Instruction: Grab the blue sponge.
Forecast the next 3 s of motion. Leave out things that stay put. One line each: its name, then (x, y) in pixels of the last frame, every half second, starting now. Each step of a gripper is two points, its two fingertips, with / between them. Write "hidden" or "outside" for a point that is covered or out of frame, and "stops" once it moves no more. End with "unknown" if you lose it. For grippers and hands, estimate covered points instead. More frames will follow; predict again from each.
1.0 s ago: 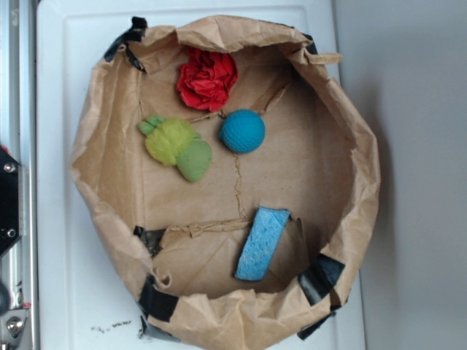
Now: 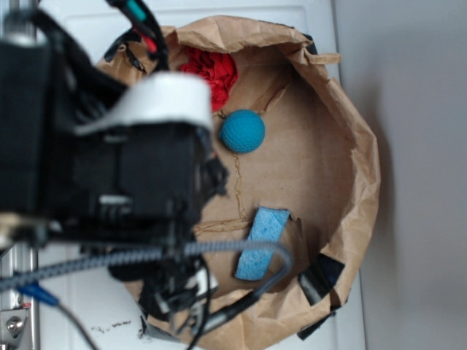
blue sponge: (262, 244) (262, 244) (262, 244) (262, 244) (262, 244) (257, 241) (249, 235)
black robot gripper: (171, 252)/(171, 149) (201, 235)/(181, 137) (219, 224)/(181, 146) (229, 217)/(219, 183) (233, 220)/(280, 239) (237, 223)/(284, 254) (236, 222)/(261, 244)

